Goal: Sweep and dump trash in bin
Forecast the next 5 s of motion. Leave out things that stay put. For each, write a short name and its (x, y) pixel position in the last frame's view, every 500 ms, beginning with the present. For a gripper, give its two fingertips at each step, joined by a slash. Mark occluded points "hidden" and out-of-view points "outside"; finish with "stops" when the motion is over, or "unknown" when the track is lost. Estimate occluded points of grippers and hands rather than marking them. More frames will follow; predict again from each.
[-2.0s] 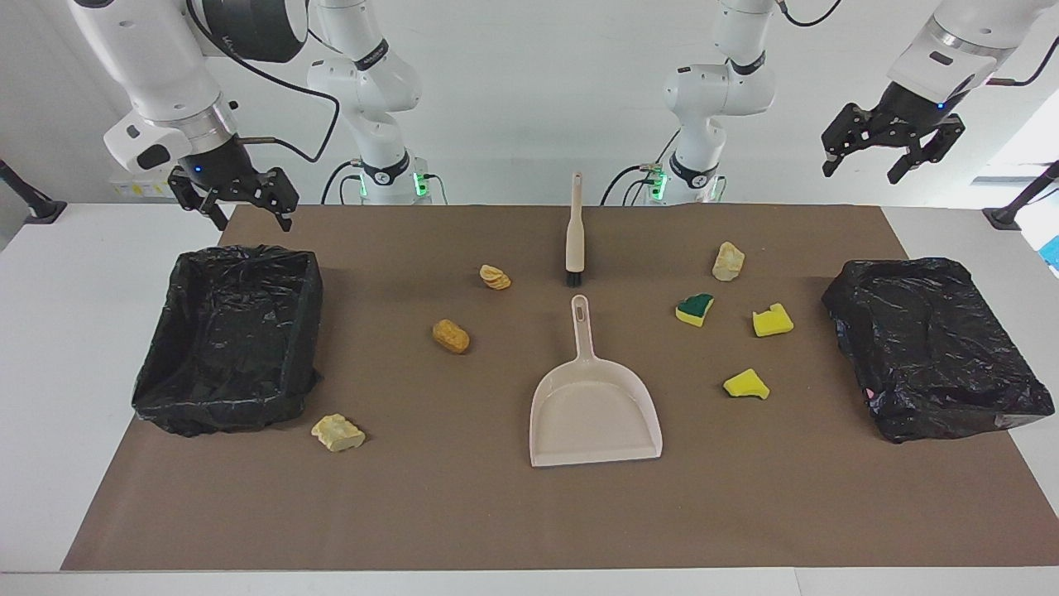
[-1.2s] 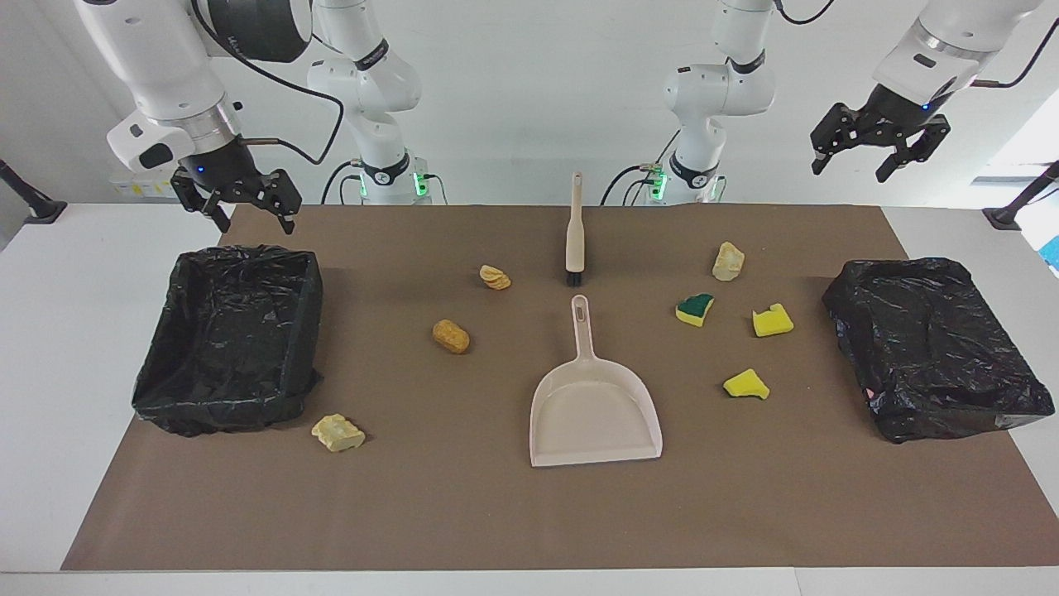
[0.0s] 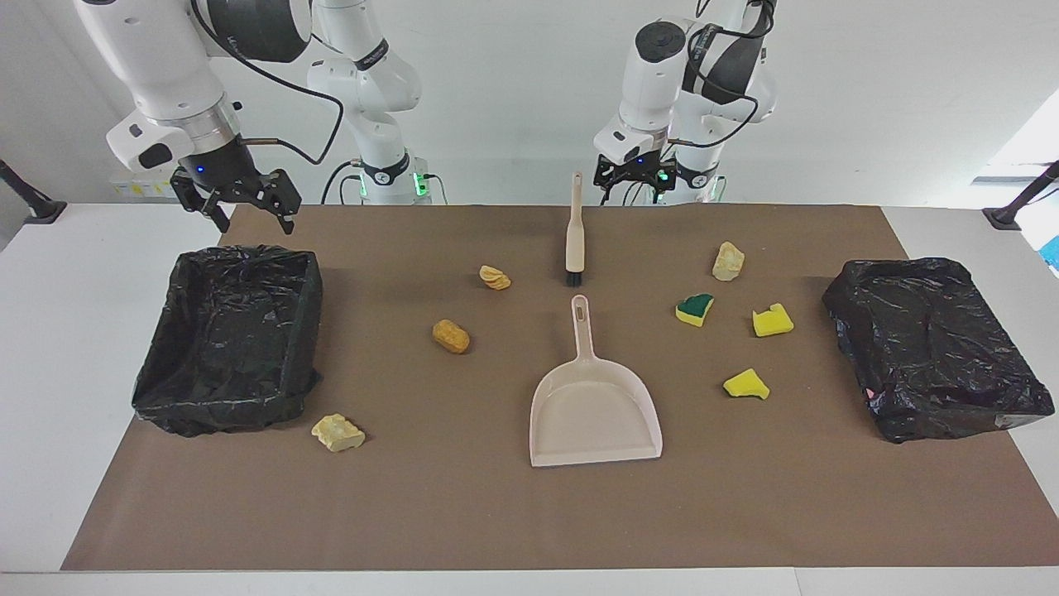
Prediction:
beige hand brush: (574, 232) (574, 232) (574, 232) (578, 235) (596, 240) (651, 244) (713, 242) (724, 238) (729, 245) (726, 267) (740, 270)
beige chunk: (728, 262) (728, 262) (728, 262) (728, 262) (728, 262) (728, 262) (728, 262) (728, 263) (730, 275) (734, 304) (736, 313)
robot's left gripper: (608, 198)/(652, 201) (563, 193)/(601, 196) (550, 195)/(585, 197) (571, 201)/(581, 200) (577, 201)/(587, 200) (621, 204)/(632, 201) (694, 207)/(703, 200) (702, 199)/(708, 191) (679, 229)/(684, 220) (674, 256)/(679, 247) (691, 241)/(699, 234)
robot's right gripper: (228, 229)/(288, 231) (228, 229)/(288, 231) (234, 234)/(292, 236) (251, 246)/(311, 245) (266, 252)/(324, 250) (346, 286)/(399, 276) (438, 323)/(489, 310) (516, 331)/(564, 325) (562, 339)/(608, 333) (566, 339)/(602, 334) (572, 338)/(587, 337)

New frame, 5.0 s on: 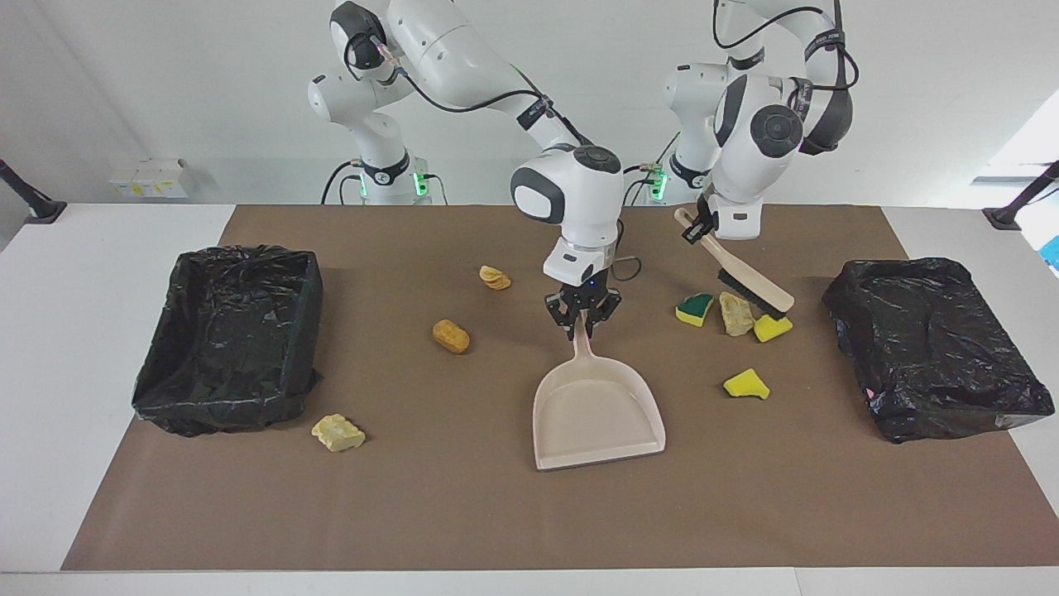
beige hand brush: (740, 270) (757, 281) (794, 286) (749, 291) (699, 296) (678, 296) (678, 280) (654, 277) (643, 305) (607, 304) (621, 291)
pale pink dustpan: (594, 399) (559, 388) (529, 373) (535, 360) (543, 348) (560, 345) (578, 346) (581, 346) (581, 346) (577, 346) (570, 351)
green and yellow sponge piece: (693, 310) (693, 310) (693, 310) (674, 305) (654, 300) (638, 297) (635, 298) (633, 299) (620, 310) (586, 315) (588, 323)
notched yellow sponge piece: (771, 326) (770, 326) (771, 325) (729, 324) (685, 324) (656, 327) (655, 329) (654, 332) (644, 361) (616, 369) (611, 376)
beige chunk: (736, 313) (736, 313) (736, 313) (703, 313) (668, 313) (641, 317) (640, 317) (639, 319) (622, 348) (587, 356) (583, 362)
robot's left gripper: (691, 241)/(699, 234) (717, 242)/(727, 237) (762, 242)/(774, 238) (741, 247)/(752, 243) (671, 254)/(682, 251) (644, 257)/(655, 254) (648, 238)/(658, 233) (620, 241)/(629, 236) (609, 267)/(618, 263) (576, 260)/(587, 258) (588, 236)/(600, 234)
robot's right gripper: (572, 338)/(587, 337) (524, 324)/(540, 319) (475, 324)/(486, 313) (463, 343)/(465, 329) (483, 346)/(481, 333) (504, 342)/(502, 329) (523, 347)/(521, 334) (523, 348)/(522, 335) (522, 349)/(521, 336) (517, 351)/(516, 338) (512, 353)/(511, 340)

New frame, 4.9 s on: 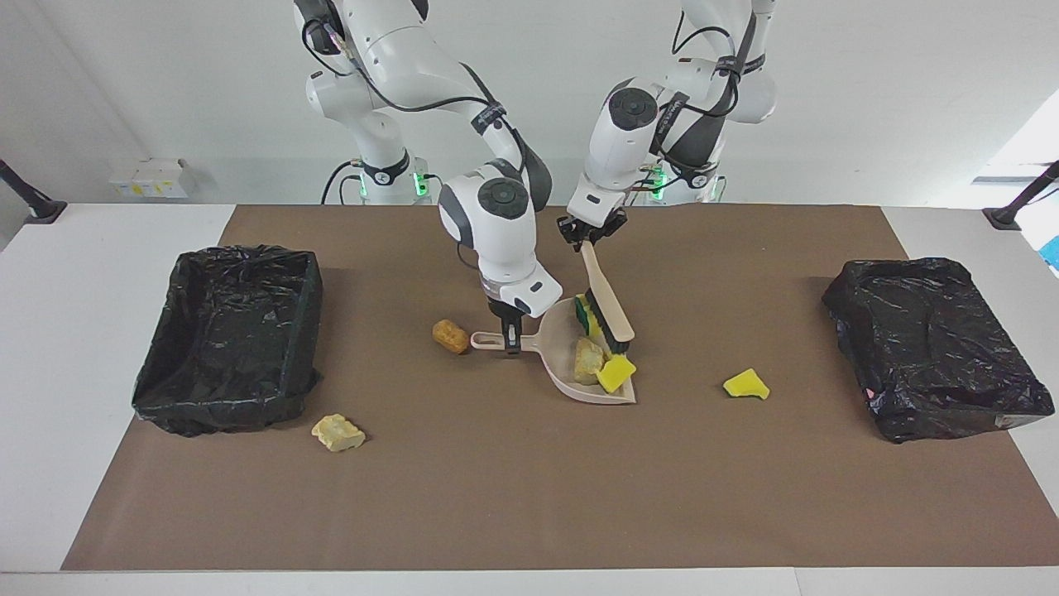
beige hand brush: (604, 293) (660, 287) (749, 312) (791, 343) (751, 353) (679, 336) (622, 316) (607, 301) (623, 282) (630, 261) (611, 243)
pale pink dustpan: (574, 349) (561, 356) (557, 345) (550, 344) (548, 344) (551, 347) (557, 350) (567, 352) (564, 357) (539, 353) (476, 335)
green and yellow sponge piece: (587, 318) (591, 334) (587, 325) (582, 325) (581, 326) (583, 329) (561, 317) (560, 325) (556, 331) (534, 323) (474, 302)
notched yellow sponge piece: (616, 372) (601, 384) (598, 373) (592, 373) (591, 374) (594, 375) (599, 378) (599, 380) (593, 385) (568, 382) (505, 368)
yellow sponge wedge: (746, 384) (746, 384) (746, 384) (746, 384) (715, 375) (652, 355) (589, 321) (579, 322) (572, 327) (550, 320) (491, 299)
beige chunk: (587, 359) (573, 369) (571, 357) (566, 356) (565, 356) (568, 358) (571, 361) (572, 366) (566, 371) (540, 367) (477, 350)
robot's left gripper: (577, 249)/(588, 247) (632, 235)/(643, 233) (736, 261)/(749, 261) (787, 294)/(800, 294) (753, 304)/(766, 305) (679, 286)/(691, 289) (615, 271)/(626, 272) (589, 258)/(600, 259) (618, 237)/(630, 237) (624, 217)/(635, 216) (593, 191)/(603, 190)
robot's right gripper: (513, 353)/(513, 340) (498, 356)/(498, 343) (499, 337)/(499, 325) (495, 331)/(495, 319) (495, 331)/(495, 319) (497, 333)/(498, 322) (501, 343)/(501, 331) (509, 352)/(509, 340) (504, 355)/(505, 343) (481, 345)/(483, 332) (414, 319)/(419, 305)

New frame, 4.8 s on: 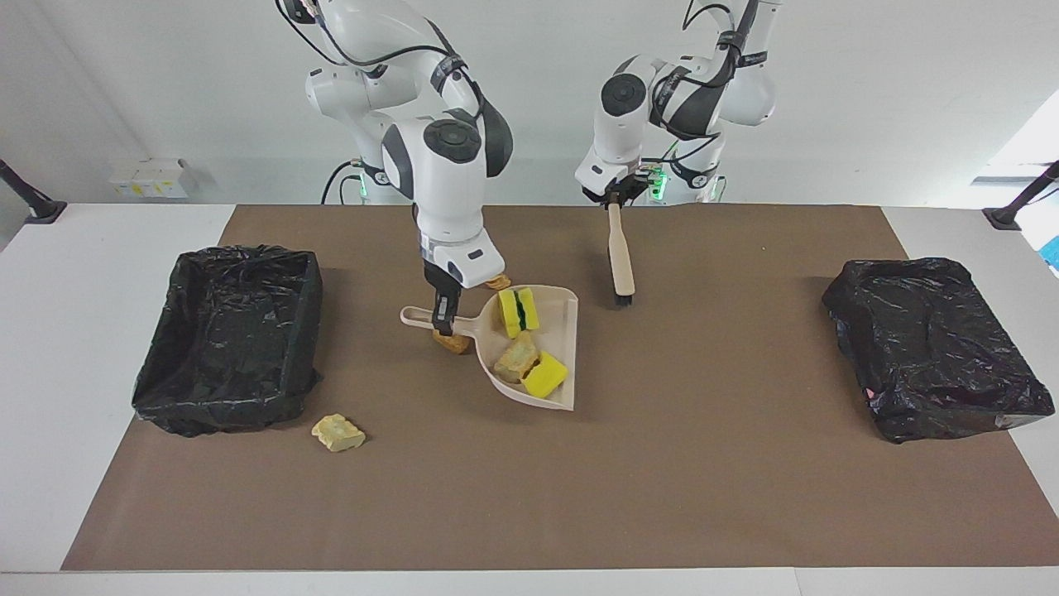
beige hand brush: (619, 250) (600, 234) (589, 225) stops
pale pink dustpan: (515, 343) (428, 325) (341, 308) (255, 288) (179, 269) (165, 264) (164, 262) (158, 260) (194, 283) (258, 319) (345, 354)
green and yellow sponge piece: (511, 311) (426, 291) (338, 271) (250, 252) (182, 236) (200, 265) (239, 305) (237, 305) hidden hidden (240, 305)
notched yellow sponge piece: (544, 374) (455, 361) (365, 345) (275, 325) (204, 309) (201, 322) (212, 341) (212, 341) hidden hidden (212, 341)
yellow sponge wedge: (528, 308) (445, 288) (359, 270) (273, 250) (205, 235) (223, 263) (262, 302) (265, 303) (265, 303) hidden (265, 303)
beige chunk: (516, 358) (428, 341) (339, 324) (249, 303) (179, 286) (206, 310) (257, 345) (269, 341) (262, 344) hidden (261, 344)
robot's left gripper: (605, 207)/(616, 206) (580, 184)/(591, 184) (578, 188)/(588, 188) (576, 193)/(586, 192) (561, 218)/(599, 216) (606, 265)/(651, 263) (727, 243)/(781, 243) (797, 204)/(856, 206) (796, 200)/(855, 202) stops
robot's right gripper: (446, 334)/(450, 321) (357, 309)/(363, 294) (260, 300)/(267, 285) (161, 278)/(171, 263) (80, 243)/(90, 228) (78, 220)/(89, 207) (79, 220)/(89, 207) (71, 217)/(82, 204) (97, 240)/(109, 228) (173, 273)/(190, 263) (293, 288)/(311, 281)

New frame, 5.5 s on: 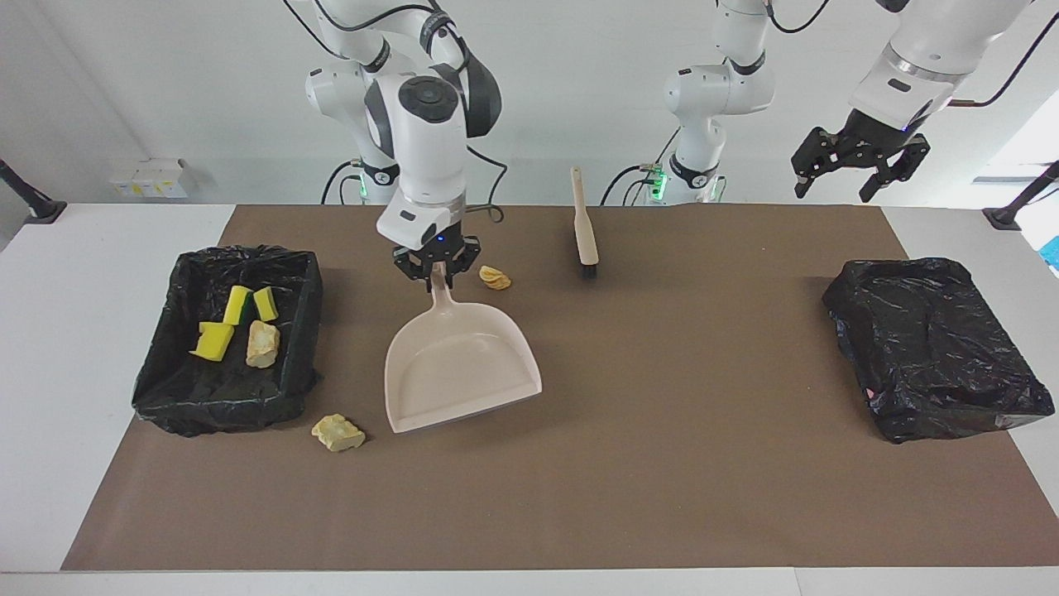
pale pink dustpan: (458, 356) (563, 358) (594, 377) (594, 377) (594, 377) (594, 377) (594, 377) (594, 377) (594, 377) (599, 377) (604, 371)
robot's left gripper: (803, 193)/(863, 196) (805, 195)/(866, 198) (802, 194)/(864, 197) (801, 193)/(862, 197) (777, 201)/(838, 206) (670, 257)/(725, 259) (596, 305)/(644, 305) (586, 323)/(626, 322) (578, 324)/(614, 324) (588, 326)/(603, 326) (613, 316)/(628, 319)
robot's right gripper: (429, 289)/(446, 286) (539, 296)/(554, 296) (581, 319)/(598, 320) (562, 316)/(609, 319) (546, 285)/(594, 290) (557, 209)/(599, 217) (559, 178)/(597, 182) (563, 183)/(599, 185) (559, 193)/(591, 193) (562, 198)/(586, 199) (574, 200)/(584, 200)

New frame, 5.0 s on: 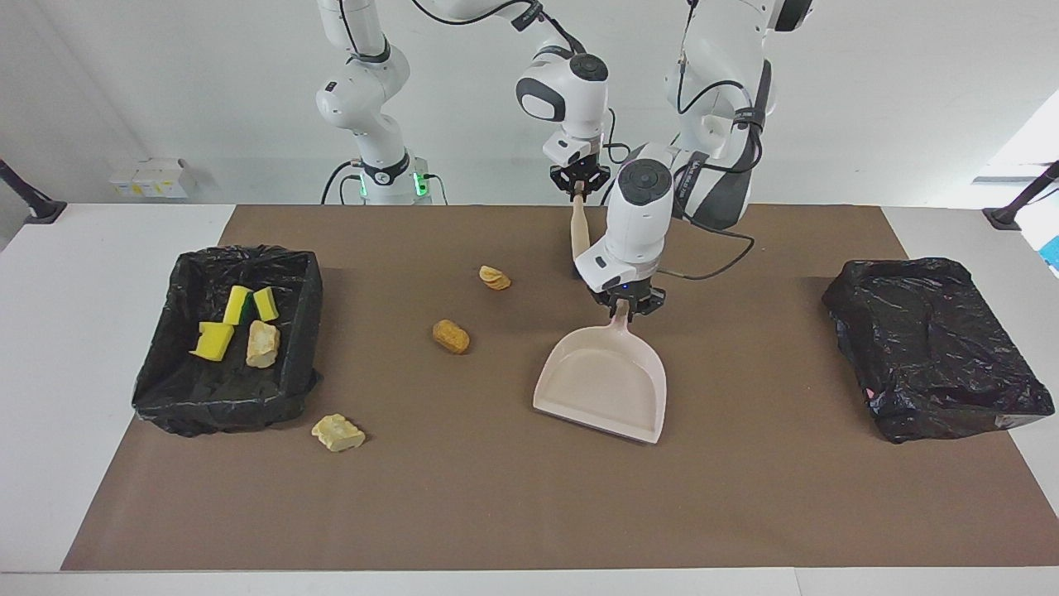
beige hand brush: (579, 230) (568, 230) (532, 254) (463, 294) (382, 334) (318, 380) (311, 413) (335, 410) (376, 396) (419, 377) (455, 359)
pale pink dustpan: (604, 371) (615, 363) (620, 333) (619, 307) (615, 295) (611, 287) (610, 281) stops
beige chunk: (338, 432) (338, 432) (338, 432) (338, 432) (338, 432) (338, 432) (339, 431) (350, 424) (386, 406) (434, 386) (483, 365)
robot's left gripper: (613, 316)/(628, 319) (652, 309)/(665, 317) (667, 297)/(675, 308) (668, 275)/(673, 287) (663, 263)/(669, 273) (656, 253)/(662, 263) (654, 248)/(661, 257) stops
robot's right gripper: (574, 200)/(584, 200) (561, 197)/(571, 198) (544, 215)/(555, 218) (478, 251)/(489, 255) (383, 291)/(396, 293) (312, 329)/(326, 331) (303, 360)/(317, 362) (318, 358)/(332, 357) (362, 344)/(375, 343) (405, 330)/(417, 328) (439, 313)/(451, 309)

